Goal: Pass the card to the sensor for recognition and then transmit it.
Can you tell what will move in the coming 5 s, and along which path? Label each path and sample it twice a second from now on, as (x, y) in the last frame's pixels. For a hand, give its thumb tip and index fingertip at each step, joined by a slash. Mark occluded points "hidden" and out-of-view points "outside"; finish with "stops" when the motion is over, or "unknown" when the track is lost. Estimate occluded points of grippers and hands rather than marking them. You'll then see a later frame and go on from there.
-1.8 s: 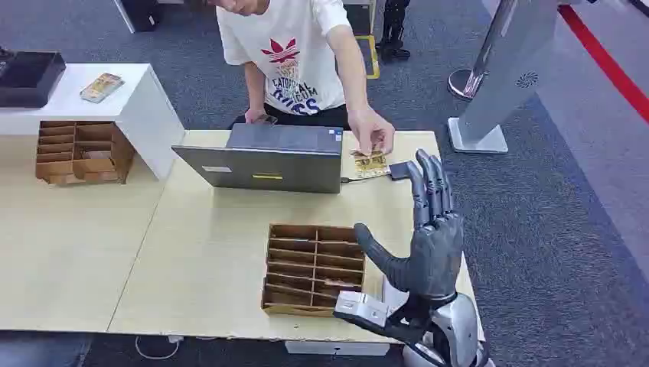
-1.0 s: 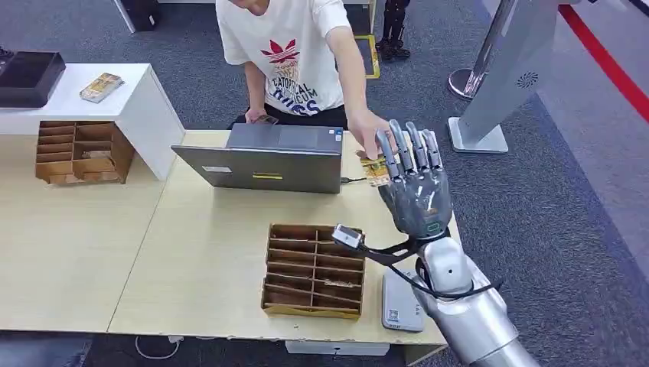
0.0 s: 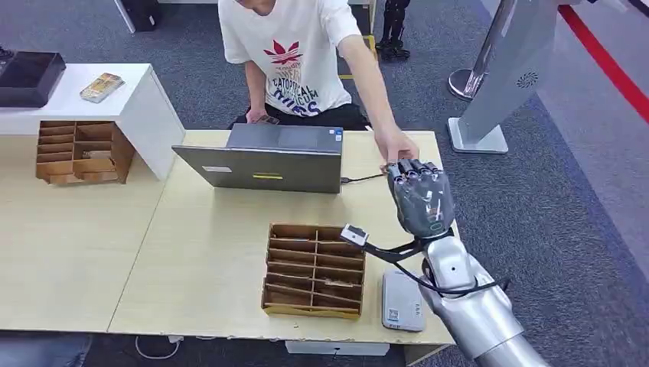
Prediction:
yellow printed card: (400, 169) (406, 181) (403, 215) (418, 267) (427, 308) (415, 300) (413, 294) stops
robot hand: (394, 178)/(392, 167) (390, 183)/(388, 172) (413, 215)/(417, 202) (427, 265)/(431, 254) (435, 304)/(440, 295) (421, 295)/(427, 287) (418, 290)/(424, 282) (419, 289)/(424, 280) (416, 290)/(422, 280) stops
human hand on the left: (266, 116)/(257, 124) (268, 115)/(259, 123) (283, 105)/(276, 121) (291, 106)/(284, 121) (299, 109)/(290, 121) stops
human hand on the right: (392, 163)/(409, 161) (371, 128)/(375, 137) (351, 126)/(359, 130) stops

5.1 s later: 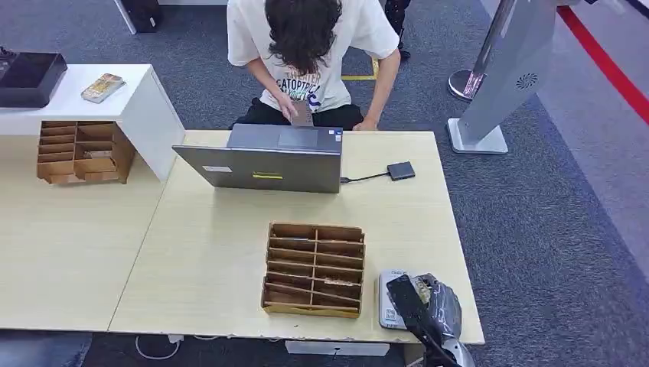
human hand on the left: (297, 114)/(290, 121) (294, 114)/(290, 121) (292, 115)/(290, 122) (297, 113)/(290, 121) (298, 111)/(289, 121) (290, 111)/(287, 121) (282, 112)/(283, 116) (270, 106)/(274, 113) (272, 95)/(280, 100) (277, 89)/(286, 93) (279, 86)/(288, 90)
human hand on the right: (354, 129)/(363, 132) (354, 129)/(363, 132) (354, 129)/(363, 132) (354, 129)/(363, 132) (354, 129)/(363, 132) (354, 129)/(363, 132) (352, 129)/(361, 132) (337, 114)/(344, 122) (368, 145)/(376, 152) stops

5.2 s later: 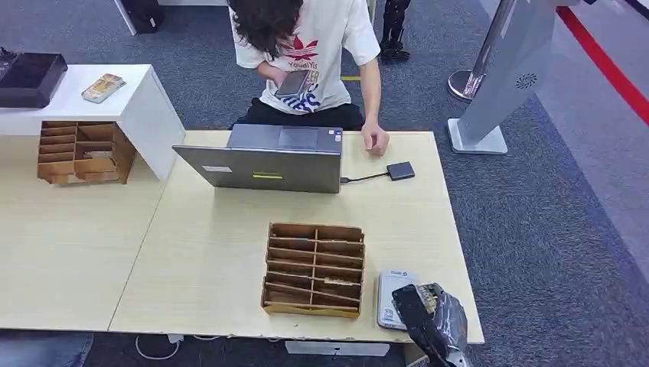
yellow printed card: (419, 298) (420, 299) (420, 299) (424, 290) (454, 273) (499, 256) (465, 212) (412, 161) (397, 142) (384, 136) (383, 141)
robot hand: (421, 297)/(426, 287) (422, 298)/(427, 288) (422, 298)/(427, 287) (426, 288)/(431, 278) (457, 274)/(463, 264) (505, 261)/(511, 250) (468, 217)/(471, 205) (409, 165)/(410, 153) (388, 159)/(395, 133) (366, 176)/(388, 115) (345, 225)/(363, 170)
human hand on the left: (279, 85)/(288, 89) (279, 86)/(288, 90) (279, 86)/(288, 90) (279, 86)/(288, 90) (277, 83)/(287, 88) (273, 81)/(284, 86) (265, 81)/(279, 85) (258, 81)/(272, 85) (256, 79)/(270, 84) (261, 76)/(275, 81) (275, 80)/(286, 80)
human hand on the right: (368, 147)/(375, 153) (368, 147)/(374, 153) (368, 148)/(374, 153) (367, 148)/(373, 153) (368, 147)/(374, 153) (369, 146)/(375, 152) (372, 132)/(380, 153) (376, 115)/(386, 155) (397, 133)/(392, 145) (386, 132)/(398, 132) (381, 138)/(391, 142)

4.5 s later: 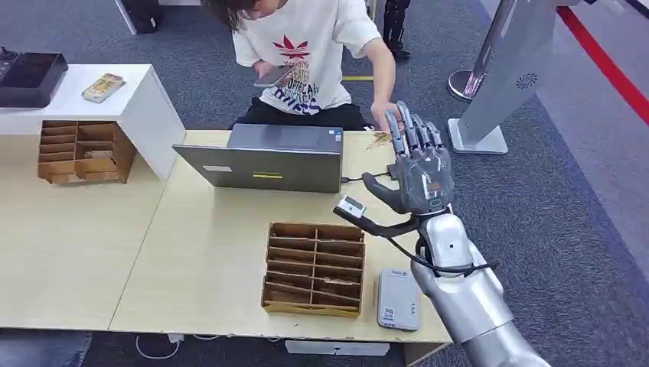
yellow printed card: (384, 136) (383, 141) (381, 146) (378, 149) (375, 151) (375, 151) (376, 150) (376, 152) (374, 155) stops
robot hand: (366, 176)/(388, 115) (345, 225)/(363, 170) (325, 273)/(337, 225) (316, 296)/(322, 257) (315, 304)/(316, 273) (317, 306)/(315, 275) (319, 307)/(317, 274) (324, 304)/(322, 276) (331, 295)/(332, 271) (337, 289)/(339, 265) (340, 284)/(341, 271)
human hand on the left: (261, 76)/(275, 81) (275, 80)/(286, 80) (289, 84)/(297, 79) (295, 85)/(302, 77) stops
human hand on the right: (386, 132)/(398, 132) (381, 138)/(391, 142) (376, 144)/(385, 151) (373, 146)/(382, 155) (372, 145)/(380, 155) (371, 146)/(380, 155) (371, 147)/(380, 155) (371, 148)/(380, 156) stops

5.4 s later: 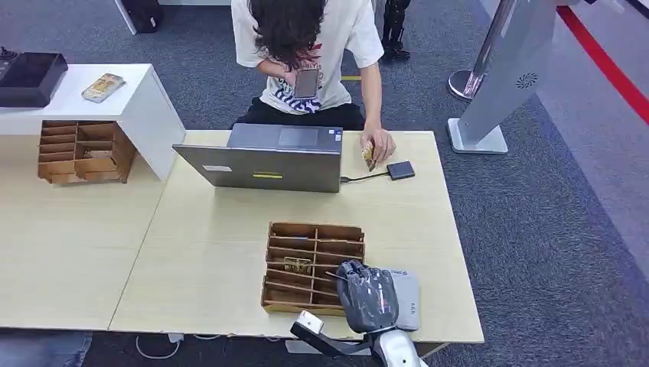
yellow printed card: (343, 279) (344, 276) (369, 241) (439, 242) (466, 245) (481, 245) hidden hidden hidden hidden (390, 103)
robot hand: (341, 283)/(341, 270) (341, 280)/(341, 267) (376, 249)/(379, 239) (451, 256)/(459, 250) (478, 262)/(485, 256) (494, 266)/(501, 259) outside outside outside outside (387, 113)/(388, 97)
human hand on the left: (294, 83)/(301, 78) (293, 84)/(300, 79) (291, 89)/(299, 82) (286, 91)/(295, 85) (282, 88)/(292, 85) (280, 86)/(290, 84) (277, 86)/(288, 85) (264, 83)/(276, 85) (258, 89)/(271, 92) (256, 97)/(266, 101) (253, 106)/(262, 110)
human hand on the right: (365, 148)/(375, 161) (365, 148)/(375, 160) (367, 149)/(376, 158) (371, 147)/(380, 154) (372, 147)/(385, 151) (370, 154)/(384, 161) (368, 155)/(379, 162) (363, 153)/(372, 161) (367, 139)/(378, 144) (373, 121)/(387, 123) (379, 103)/(397, 102)

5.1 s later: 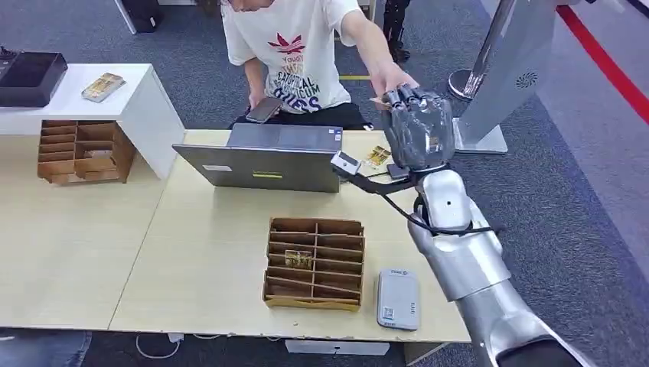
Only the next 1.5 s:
yellow printed card: (390, 103) (379, 135) (373, 154) (378, 154)
robot hand: (387, 113)/(388, 97) (353, 153)/(374, 85) (334, 201)/(375, 117) (402, 221)/(392, 194)
human hand on the left: (253, 107)/(262, 112) (258, 84)/(270, 88) (279, 89)/(288, 89) (290, 93)/(297, 88)
human hand on the right: (380, 99)/(399, 97) (372, 137)/(383, 139) (372, 152)/(382, 153) (371, 150)/(380, 156)

